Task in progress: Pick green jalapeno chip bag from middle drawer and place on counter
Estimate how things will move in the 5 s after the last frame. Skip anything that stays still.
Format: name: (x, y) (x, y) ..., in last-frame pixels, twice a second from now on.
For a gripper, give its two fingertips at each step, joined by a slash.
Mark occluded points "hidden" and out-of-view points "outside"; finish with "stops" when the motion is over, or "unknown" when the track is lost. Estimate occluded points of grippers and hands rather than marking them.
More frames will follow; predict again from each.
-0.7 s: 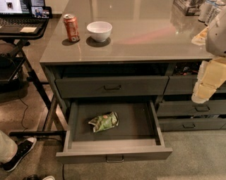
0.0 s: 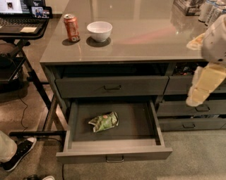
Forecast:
robot gripper: (188, 46)/(190, 104) (167, 73)/(167, 122) (153, 90)/(151, 133) (145, 97)/(142, 137) (142, 98)/(139, 136) (132, 100)/(129, 134) (124, 102)/(119, 133) (115, 103)/(111, 132) (107, 103)/(104, 130) (103, 108)/(101, 128) (101, 113)/(100, 127)

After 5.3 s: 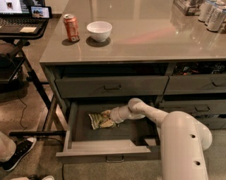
green jalapeno chip bag: (103, 120) (106, 122) (112, 126) (121, 125) (131, 121) (147, 101) (163, 77) (167, 58) (165, 44) (154, 43) (150, 42)
robot gripper: (101, 113)/(101, 126) (104, 115)/(103, 128) (109, 117)/(109, 130) (118, 116)/(117, 131) (127, 110)/(127, 126) (142, 90)/(142, 107) (157, 67)/(157, 84) (163, 46)/(161, 64) (161, 32)/(158, 51) (152, 32)/(148, 49) (149, 32)/(144, 48)

